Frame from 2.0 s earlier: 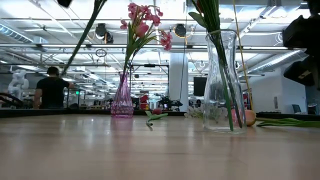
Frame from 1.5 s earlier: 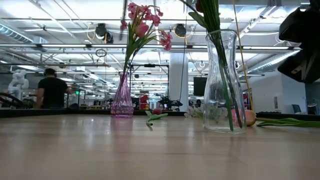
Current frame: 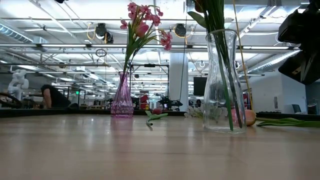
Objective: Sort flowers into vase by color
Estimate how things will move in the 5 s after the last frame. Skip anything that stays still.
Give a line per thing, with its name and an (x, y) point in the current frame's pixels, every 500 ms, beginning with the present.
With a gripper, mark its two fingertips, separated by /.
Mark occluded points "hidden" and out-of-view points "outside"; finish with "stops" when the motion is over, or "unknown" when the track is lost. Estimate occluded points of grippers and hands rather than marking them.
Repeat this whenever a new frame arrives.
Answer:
red flower bunch: (218, 17) (222, 29) (228, 37) (229, 42) (226, 44) stops
robot's left gripper: outside outside outside outside (204, 6)/outside (154, 16)/(155, 6) (118, 47)/(119, 43) (99, 60)/(98, 57) (99, 51)/(98, 47) (104, 50)/(104, 47) (105, 48)/(105, 46)
robot's right gripper: (305, 84)/(305, 84) (304, 84)/(304, 84) (304, 84)/(304, 84) (304, 84)/(304, 84) (305, 84)/(305, 84) (283, 82)/(283, 82) (253, 66)/(253, 66) (233, 69)/(233, 69) (221, 73)/(221, 73) (215, 80)/(215, 80) (211, 82)/(213, 82)

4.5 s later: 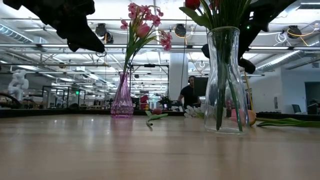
white flower bunch: (206, 112) (206, 112) (206, 112) (206, 112) (206, 86) (206, 61) (203, 35) (190, 12) (160, 9) (135, 15) (131, 14)
robot's left gripper: (104, 50)/(104, 47) (105, 48)/(105, 46) (96, 55)/(96, 53) (96, 57)/(96, 56) (97, 59)/(97, 58) (97, 59)/(97, 58) (105, 41)/(105, 39) (112, 6)/(111, 2) (118, 11)/(116, 3) outside outside
robot's right gripper: (215, 80)/(215, 80) (211, 82)/(213, 82) (200, 80)/(205, 82) (206, 112)/(217, 113) (210, 121)/(216, 121) (208, 97)/(208, 97) (212, 47)/(212, 47) (183, 2)/(183, 2) outside outside outside

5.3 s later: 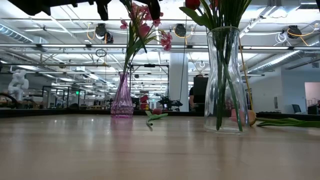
white flower bunch: (132, 14) (125, 12) (115, 15) (106, 22) (111, 22) (118, 21) (118, 18) (122, 24) (125, 32) (122, 39) (118, 47)
robot's left gripper: outside outside outside (106, 4)/(106, 3) (116, 14)/(116, 14) (124, 17)/(124, 17) (122, 10)/(122, 10) (129, 22)/(129, 22) (131, 30)/(132, 30) (127, 39)/(128, 39) (123, 52)/(124, 52)
robot's right gripper: outside outside/(128, 6) (173, 19)/(177, 25) (213, 59)/(213, 59) (226, 87)/(226, 87) (223, 85)/(223, 85) stops

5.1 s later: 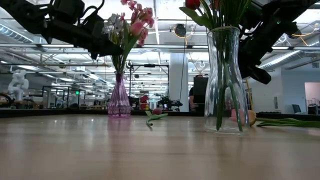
robot's left gripper: (123, 53)/(123, 53) (124, 51)/(124, 49) (124, 53)/(125, 48) (111, 47)/(114, 44) (92, 47)/(93, 43) (86, 54)/(87, 50) (86, 52)/(86, 47) stops
robot's right gripper: (223, 85)/(223, 85) (223, 85)/(223, 85) (223, 85)/(223, 85) (223, 85)/(223, 85) (204, 69)/(204, 69) (173, 72)/(173, 72) (160, 90)/(165, 92) (156, 88)/(165, 92) (169, 73)/(177, 77) (163, 86)/(172, 89) (155, 104)/(164, 107)

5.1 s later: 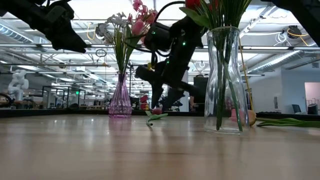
dark pink tulip: (155, 116) (155, 116) (170, 117) (178, 108) (185, 96) (201, 80) (227, 57) (245, 12) (269, 4) (284, 4) hidden
pink and yellow tulip: (273, 120) (273, 120) (273, 120) (282, 120) (294, 119) stops
robot's right gripper: (154, 108)/(163, 110) (154, 119)/(163, 120) (174, 121)/(182, 120) (178, 121)/(179, 121) (187, 102)/(187, 102) (198, 80)/(198, 80) (218, 56)/(218, 57) (235, 4)/(235, 4) outside outside outside

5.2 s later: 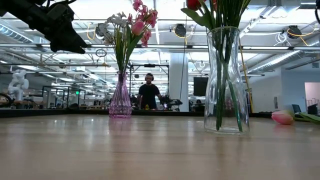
red flower bunch: (225, 45) (225, 45) (225, 45) (225, 45) (225, 45) (225, 45) (238, 46) (250, 46) (253, 46) stops
dark pink tulip: hidden hidden hidden hidden (206, 5) (208, 8) (223, 9) (224, 9) (233, 13) (247, 18) (248, 22)
clear glass vase: (226, 82) (226, 82) (226, 82) (226, 82) (226, 82) (226, 82) (241, 83) (253, 84) stops

